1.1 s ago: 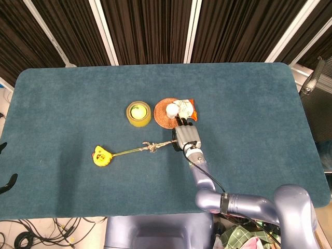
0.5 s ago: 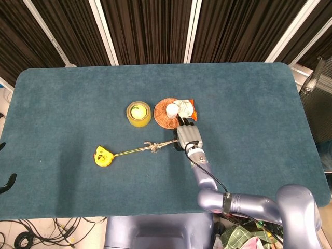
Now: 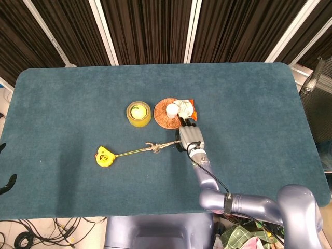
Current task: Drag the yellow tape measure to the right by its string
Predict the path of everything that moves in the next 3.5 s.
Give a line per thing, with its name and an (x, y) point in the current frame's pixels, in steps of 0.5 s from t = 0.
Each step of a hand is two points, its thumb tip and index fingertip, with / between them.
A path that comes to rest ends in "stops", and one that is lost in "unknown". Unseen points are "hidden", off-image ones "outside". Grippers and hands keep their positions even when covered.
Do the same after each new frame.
yellow tape measure with string: (105, 157) (124, 158) (171, 154) (211, 151) (228, 150) stops
right robot hand: (177, 140)/(178, 134) (195, 133)/(196, 127) (239, 123)/(241, 117) (280, 120)/(283, 114) (284, 126)/(286, 116) (245, 142)/(249, 111) (256, 156)/(261, 120) (275, 193)/(281, 156)

